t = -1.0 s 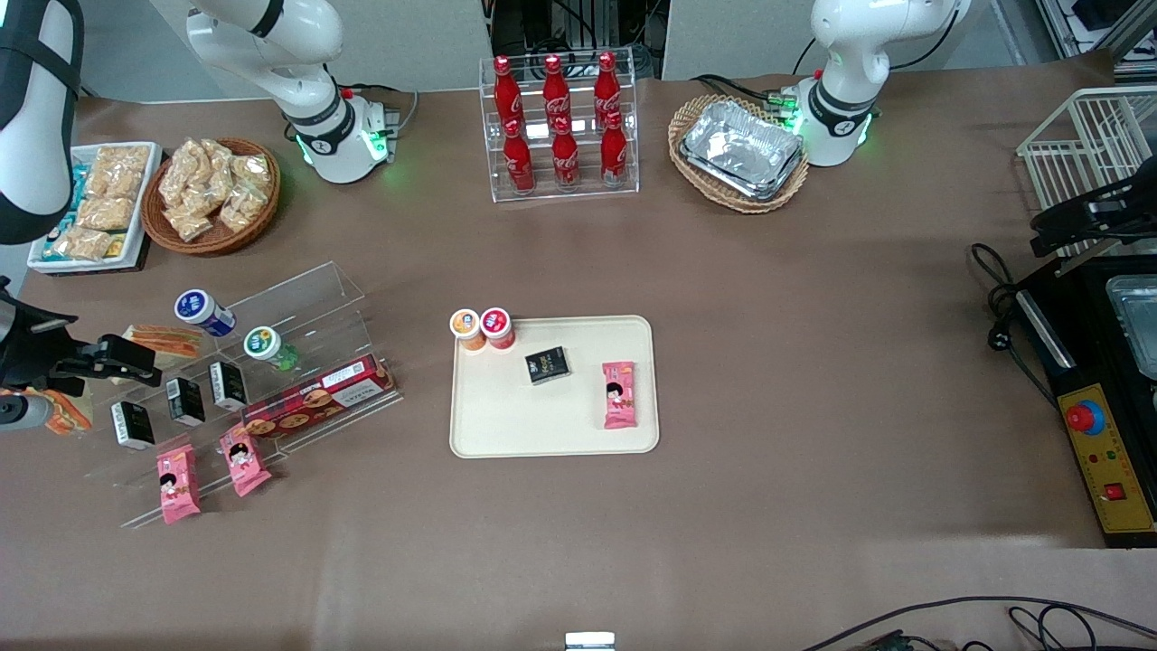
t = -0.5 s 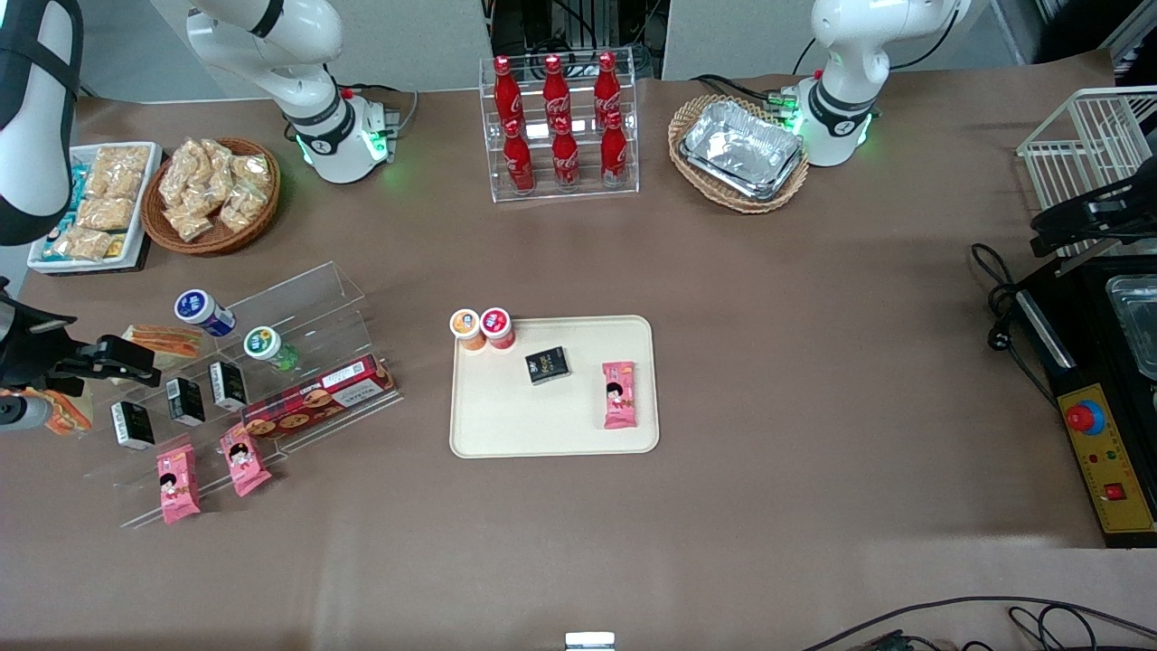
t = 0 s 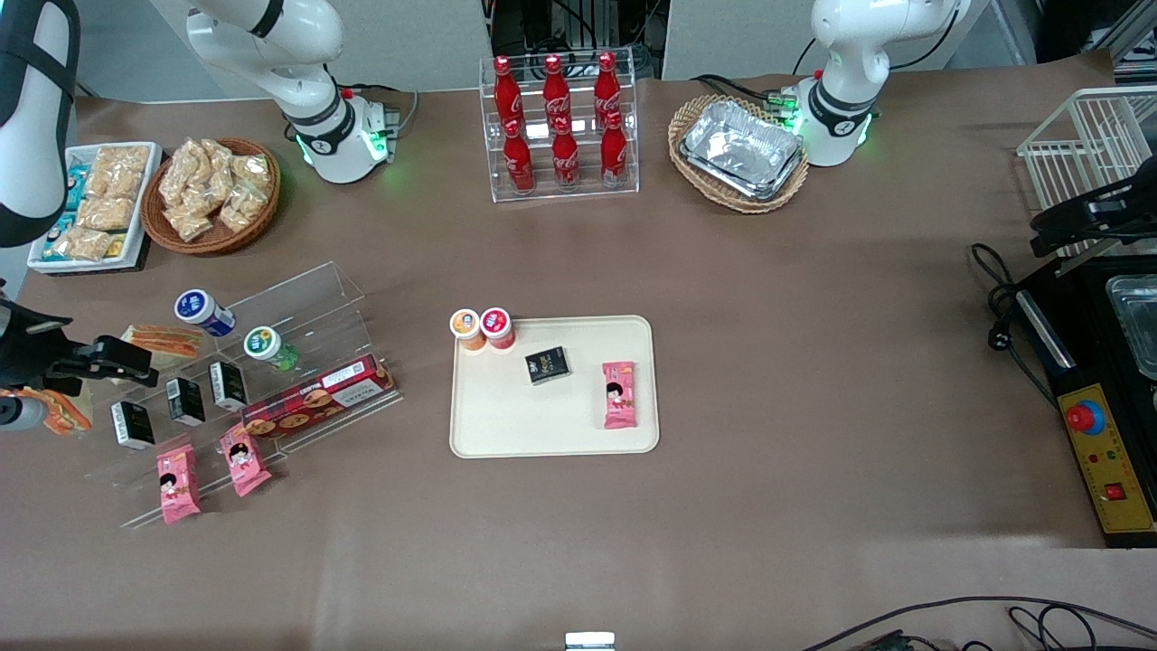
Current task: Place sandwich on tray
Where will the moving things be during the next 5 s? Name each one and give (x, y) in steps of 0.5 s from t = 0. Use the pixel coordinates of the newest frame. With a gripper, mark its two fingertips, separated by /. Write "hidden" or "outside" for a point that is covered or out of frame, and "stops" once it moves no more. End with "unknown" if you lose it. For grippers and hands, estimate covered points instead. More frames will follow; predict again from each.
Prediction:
wrapped triangular sandwich: (54, 394) (54, 394) (54, 394) (54, 394) (54, 394) (54, 394) (54, 394) (56, 396) (50, 401) (49, 411) (146, 414)
black robot gripper: (159, 380)/(152, 354) (156, 379)/(149, 354) (124, 370)/(115, 347) (73, 357)/(64, 338) (18, 343)/(12, 331) (38, 363)/(28, 346) (65, 372)/(56, 356) (75, 378)/(66, 361) (60, 387)/(51, 369) (53, 392)/(44, 371) (140, 395)/(138, 364)

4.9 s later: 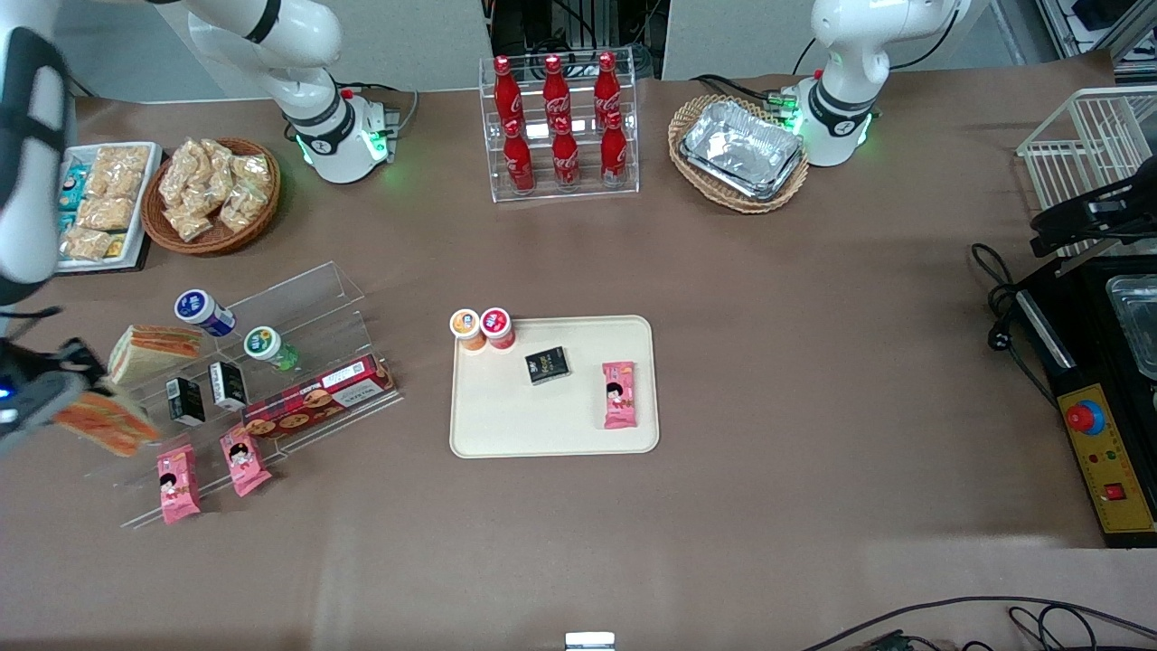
wrapped triangular sandwich: (105, 418) (282, 404) (410, 408) (494, 415) (513, 419) stops
black robot gripper: (107, 392)/(98, 365) (256, 403)/(272, 363) (398, 417)/(415, 377) (500, 429)/(513, 391) (529, 432)/(538, 394) (517, 430)/(528, 389) (480, 430)/(499, 382) (418, 422)/(440, 372) (308, 380)/(313, 345) (221, 352)/(214, 327) (192, 358)/(185, 331)

